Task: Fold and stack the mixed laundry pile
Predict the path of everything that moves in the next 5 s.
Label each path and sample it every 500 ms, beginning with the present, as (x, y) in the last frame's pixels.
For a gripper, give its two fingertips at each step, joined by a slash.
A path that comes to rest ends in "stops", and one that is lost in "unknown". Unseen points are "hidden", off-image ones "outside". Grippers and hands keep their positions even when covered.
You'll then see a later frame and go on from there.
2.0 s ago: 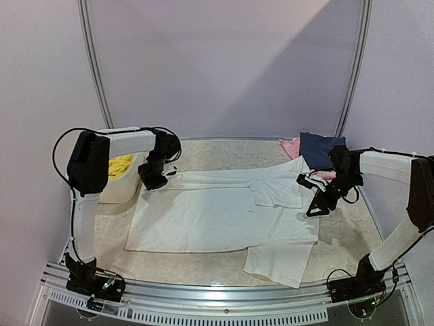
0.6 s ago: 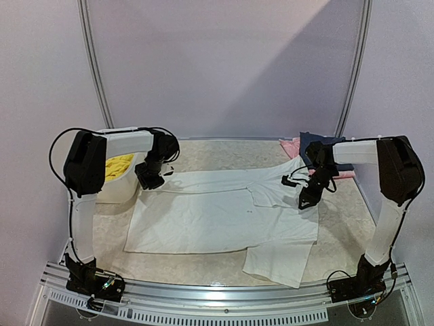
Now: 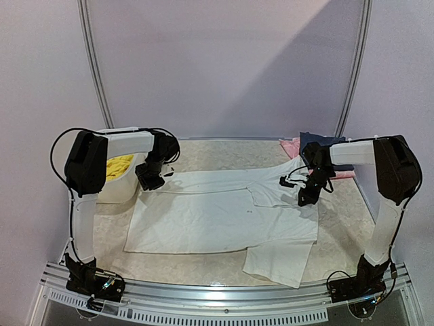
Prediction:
robot's left gripper: (145, 190)/(145, 190) (145, 190)/(145, 190) (145, 190)/(145, 190) (145, 190)/(145, 190) (145, 190)/(145, 190) (144, 189)/(146, 191) (141, 187)/(145, 192) (144, 181)/(148, 186) (144, 181)/(149, 186) (144, 181)/(149, 186) (149, 181)/(153, 186)
robot's right gripper: (300, 205)/(300, 204) (301, 198)/(301, 197) (302, 198)/(302, 198) (297, 201)/(297, 201) (290, 197)/(292, 192) (278, 200)/(280, 195) (257, 202)/(259, 196) (257, 207)/(259, 202) (256, 204)/(256, 204) (248, 200)/(248, 199) (245, 199)/(246, 197)

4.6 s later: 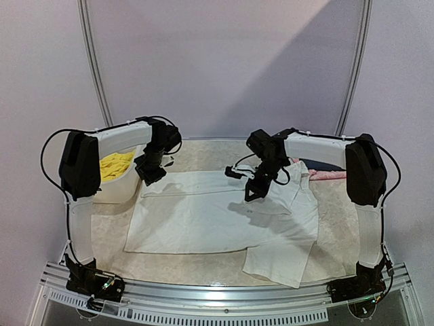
robot's left gripper: (144, 180)/(148, 186) (173, 175)/(178, 180) (227, 174)/(237, 173) (241, 195)/(250, 192) (245, 201)/(255, 199) (243, 195)/(253, 194) (244, 202)/(253, 202) (250, 204)/(250, 204) (249, 202)/(249, 202) (253, 198)/(253, 198) (249, 200)/(249, 200)
robot's right gripper: (246, 201)/(247, 200) (264, 195)/(266, 192) (301, 170)/(307, 168) (303, 168)/(308, 167) (301, 172)/(307, 171) (299, 174)/(306, 174) (299, 175)/(305, 175) (299, 175)/(306, 175) (297, 175)/(303, 175) (294, 170)/(301, 171) (301, 166)/(301, 166)

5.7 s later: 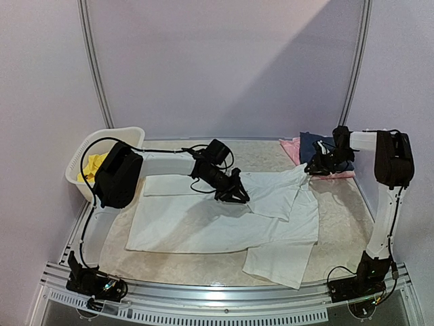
robot's left gripper: (246, 202)/(249, 200) (221, 194)/(227, 192) (190, 177)/(197, 176) (172, 189)/(179, 188) (167, 190)/(174, 190) (164, 192)/(170, 192) (163, 192)/(170, 192) (161, 193)/(168, 193) (155, 179)/(163, 179) (153, 181)/(160, 185) (173, 175)/(180, 180)
robot's right gripper: (306, 170)/(311, 173) (295, 188)/(300, 186) (287, 214)/(289, 206) (287, 218)/(288, 211) (287, 222)/(288, 214) (288, 219)/(288, 217) (291, 217)/(291, 216) (295, 220)/(295, 220) (291, 221)/(291, 213) (290, 195)/(294, 186) (303, 225)/(302, 211)

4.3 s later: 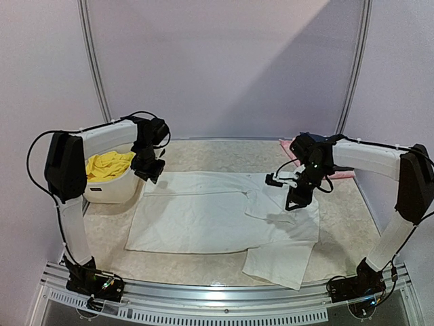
robot's left gripper: (148, 180)/(156, 183) (163, 178)/(169, 183) (195, 163)/(202, 166) (173, 186)/(180, 187) (166, 188)/(173, 189) (164, 187)/(171, 189) (164, 154)/(173, 157) (159, 170)/(167, 173) (146, 168)/(155, 171) (143, 169)/(152, 172) (137, 194)/(146, 197)
robot's right gripper: (287, 209)/(289, 202) (300, 225)/(299, 210) (293, 159)/(296, 153) (297, 170)/(301, 169) (300, 173)/(304, 173) (300, 175)/(306, 175) (311, 172)/(316, 167) (309, 270)/(302, 259) (303, 286)/(295, 278) (296, 290)/(289, 283) (290, 275)/(290, 274)

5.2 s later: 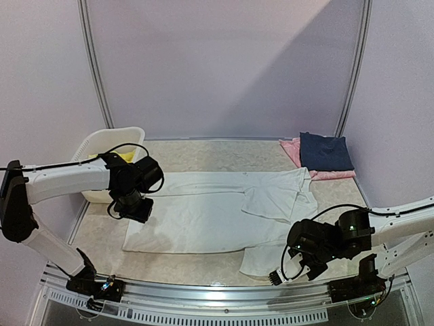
white T-shirt: (230, 218) (230, 218) (230, 218) (230, 218) (230, 217) (230, 216) (229, 208) (228, 201) (229, 198) (232, 195) (234, 193)
robot's left gripper: (135, 217)/(144, 220) (114, 243)/(125, 241) (123, 249)/(130, 246) (121, 246)/(129, 243) (121, 253)/(129, 250) (127, 245)/(127, 245) (127, 220)/(127, 220) (132, 210)/(132, 210) (140, 194)/(140, 194) (143, 185)/(143, 185) (137, 179)/(137, 179)
robot's right gripper: (291, 266)/(291, 266) (291, 266)/(291, 265) (291, 266)/(291, 265) (291, 266)/(291, 265) (291, 266)/(291, 265) (293, 261)/(292, 260) (304, 217)/(304, 217) (309, 195)/(309, 194) (304, 170)/(304, 169) (302, 158)/(303, 158) (296, 158)/(296, 158)

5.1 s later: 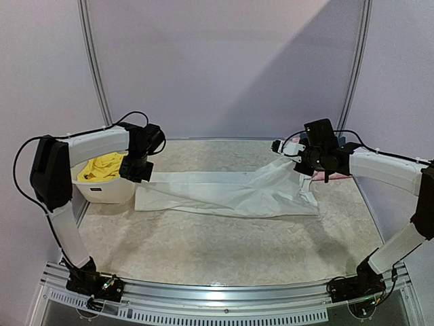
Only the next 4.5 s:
white T-shirt: (235, 192) (234, 193) (233, 194) (233, 194) (233, 194) (233, 194) (233, 194) (233, 194) (239, 197) (245, 199)
robot's left gripper: (135, 181)/(135, 181) (139, 184)/(139, 184) (141, 182)/(141, 182) (136, 175)/(144, 178) (144, 199)/(153, 204) (151, 193)/(159, 203) (149, 198)/(153, 208) (148, 201)/(150, 205) (143, 210)/(144, 212) (148, 202)/(153, 211)
robot's right gripper: (295, 156)/(295, 156) (293, 161)/(294, 160) (289, 163)/(289, 162) (293, 168)/(298, 157) (319, 200)/(325, 191) (316, 213)/(321, 204) (315, 213)/(318, 207) (316, 214)/(317, 213) (326, 217)/(326, 216) (333, 219)/(334, 218)

